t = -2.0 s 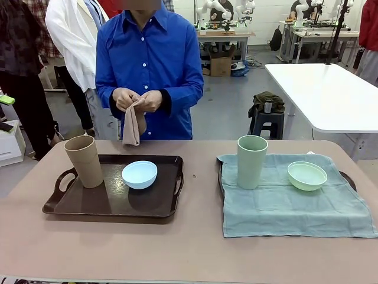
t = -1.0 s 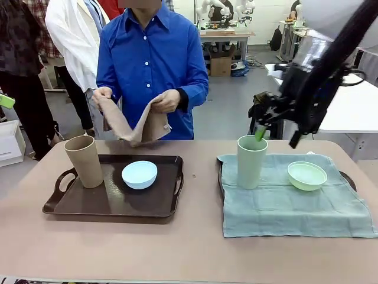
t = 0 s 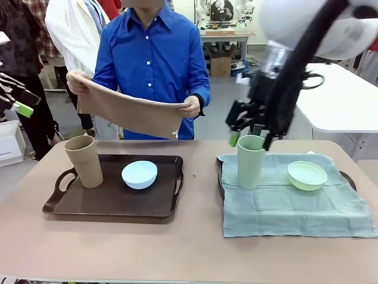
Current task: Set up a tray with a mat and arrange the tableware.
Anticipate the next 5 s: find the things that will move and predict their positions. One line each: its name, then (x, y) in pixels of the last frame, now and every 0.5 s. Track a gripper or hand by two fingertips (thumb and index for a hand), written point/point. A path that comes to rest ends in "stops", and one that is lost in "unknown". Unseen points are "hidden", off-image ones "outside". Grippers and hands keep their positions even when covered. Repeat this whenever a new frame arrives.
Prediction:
beige cloth mat: (131, 112) (126, 101) (126, 93) (136, 89) (133, 90) (132, 91) (132, 92) (131, 93) (131, 92) (132, 97) (138, 112)
hand on the left: (76, 75)/(86, 85) (105, 55)/(111, 61) (123, 45)/(126, 50) (125, 52)/(128, 59) (109, 44)/(111, 51) (114, 43)/(117, 50) (118, 41)/(122, 49) (122, 40)/(128, 49) (129, 43)/(128, 50) (131, 49)/(129, 54) (133, 70)/(132, 75)
hand on the right: (183, 104)/(179, 109) (159, 89)/(156, 98) (144, 71)/(143, 80) (141, 49)/(145, 54) (148, 46)/(150, 52) (142, 44)/(144, 50) (137, 42)/(137, 49) (131, 40)/(131, 47) (133, 43)/(131, 48) (133, 47)/(132, 51) (136, 69)/(136, 73)
robot's left gripper: (32, 114)/(39, 103) (33, 129)/(51, 115) (44, 137)/(65, 124) (45, 137)/(66, 124) (49, 138)/(68, 125) (49, 137)/(68, 124) (48, 140)/(67, 127) (42, 154)/(61, 141) (53, 166)/(72, 154) (61, 170)/(80, 155) (73, 167)/(91, 152)
robot's right gripper: (263, 150)/(231, 146) (211, 151)/(184, 153) (184, 159)/(159, 160) (183, 156)/(157, 157) (176, 159)/(148, 163) (175, 160)/(147, 163) (172, 162)/(145, 165) (170, 167)/(144, 168) (170, 171)/(145, 172) (171, 171)/(145, 171) (169, 174)/(143, 174)

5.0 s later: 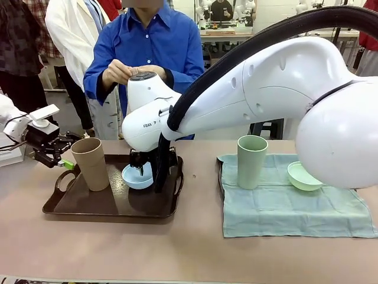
tall brown cup: (91, 164) (91, 164) (93, 165) (94, 165) (89, 159) (74, 143) (60, 127) (38, 104) (36, 99) stops
light blue bowl: (139, 175) (139, 175) (139, 175) (137, 175) (132, 169) (129, 157) (126, 144) (118, 133) stops
beige cloth mat: (138, 112) (139, 120) (143, 120) (146, 116) (142, 110) (135, 104) (128, 99) (125, 120) (114, 154) (107, 175) (110, 198)
hand on the left: (133, 70)/(132, 75) (130, 77)/(129, 84) (122, 77)/(123, 84) (105, 71)/(108, 79) (90, 63)/(95, 70) (82, 56)/(88, 65) (74, 50)/(82, 59) (59, 84)/(64, 92) (43, 142)/(48, 150) (26, 176)/(20, 182) (37, 199)/(26, 214)
hand on the right: (136, 69)/(136, 73) (148, 80)/(143, 85) (158, 83)/(155, 89) (180, 81)/(178, 88) (196, 74)/(193, 82) outside outside (186, 94)/(181, 101) (178, 140)/(174, 149) (169, 168)/(176, 177) (155, 189)/(164, 202)
robot's left gripper: (73, 167)/(91, 152) (84, 171)/(101, 156) (98, 171)/(102, 167) (95, 171)/(103, 164) (94, 172)/(105, 162) (96, 170)/(102, 163) (63, 145)/(80, 131) (30, 110)/(52, 92) (32, 112)/(54, 95) stops
robot's right gripper: (169, 174)/(143, 174) (166, 174)/(141, 174) (162, 175)/(144, 175) (156, 172)/(144, 172) (150, 171)/(149, 171) (153, 170)/(152, 170) (149, 146)/(148, 146) (140, 129)/(139, 129) stops

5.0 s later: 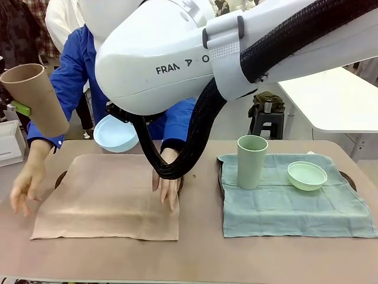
tall brown cup: (36, 100) (36, 100) (37, 101) (43, 113) (47, 120) (54, 127) (71, 142) (80, 155) (85, 159) (90, 162) (89, 164)
light blue bowl: (117, 133) (117, 133) (118, 133) (122, 135) (125, 137) (128, 142) (135, 156) (141, 169) (143, 174) (145, 177) (145, 177)
hand on the left: (37, 199)/(26, 214) (75, 154)/(70, 162) (85, 152)/(78, 153) (96, 142)/(91, 143) outside outside (109, 143)/(105, 147) (117, 140)/(114, 146) (128, 139)/(125, 145) (140, 138)/(137, 145) (138, 138)/(135, 145)
hand on the right: (155, 189)/(164, 202) (174, 154)/(180, 159) (178, 151)/(183, 155) (182, 142)/(186, 146) outside outside outside outside outside outside (209, 140)/(213, 146)
robot's left gripper: (31, 112)/(53, 95) (31, 112)/(53, 95) (31, 112)/(53, 95) (37, 128)/(60, 111) (42, 132)/(64, 115) (46, 135)/(68, 119) (67, 152)/(86, 137) (75, 166)/(93, 151) (81, 170)/(99, 155) stops
robot's right gripper: (143, 129)/(141, 129) (143, 129)/(141, 129) (143, 129)/(141, 129) (146, 134)/(145, 134) (148, 137)/(146, 137) (150, 139)/(149, 138) (154, 156)/(153, 156) (159, 170)/(158, 170) (162, 177)/(161, 177) (169, 176)/(156, 175) (172, 172)/(149, 169)

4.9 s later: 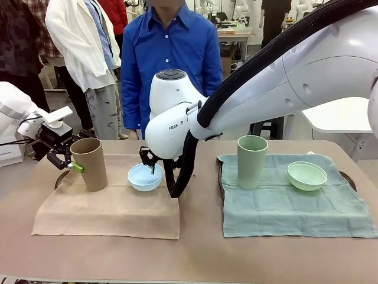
hand on the left: (138, 138)/(135, 145) (137, 138)/(135, 144) (136, 138)/(133, 144) (136, 138)/(133, 144) (136, 139)/(133, 145) (135, 139)/(132, 145) (134, 139)/(131, 145) stops
robot's left gripper: (83, 171)/(102, 155) (74, 174)/(93, 158) (48, 167)/(63, 155) (29, 140)/(31, 132) (42, 117)/(32, 111) (41, 114)/(30, 108) (42, 114)/(31, 109) (42, 114)/(31, 109) (40, 117)/(27, 117) (49, 113)/(30, 125) (43, 102)/(38, 124)
robot's right gripper: (174, 173)/(149, 170) (174, 157)/(146, 153) (182, 152)/(152, 148) (196, 140)/(162, 138) (209, 123)/(171, 120) (212, 122)/(174, 120) (211, 122)/(173, 120) (211, 122)/(173, 120) (223, 127)/(185, 122) (285, 111)/(250, 87) (350, 106)/(327, 69)

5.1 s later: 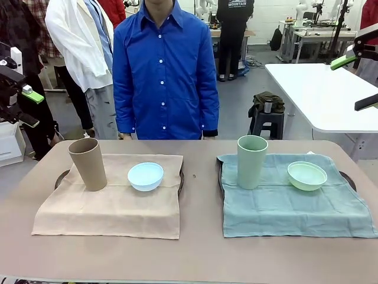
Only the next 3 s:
robot's left gripper: (41, 102)/(37, 124) (44, 103)/(39, 125) (38, 97)/(34, 121) (33, 97)/(35, 125) (34, 99)/(36, 126) (13, 101)/(23, 132) (2, 111)/(18, 141)
robot's right gripper: (354, 106)/(331, 69) (355, 106)/(332, 68) outside outside outside outside outside

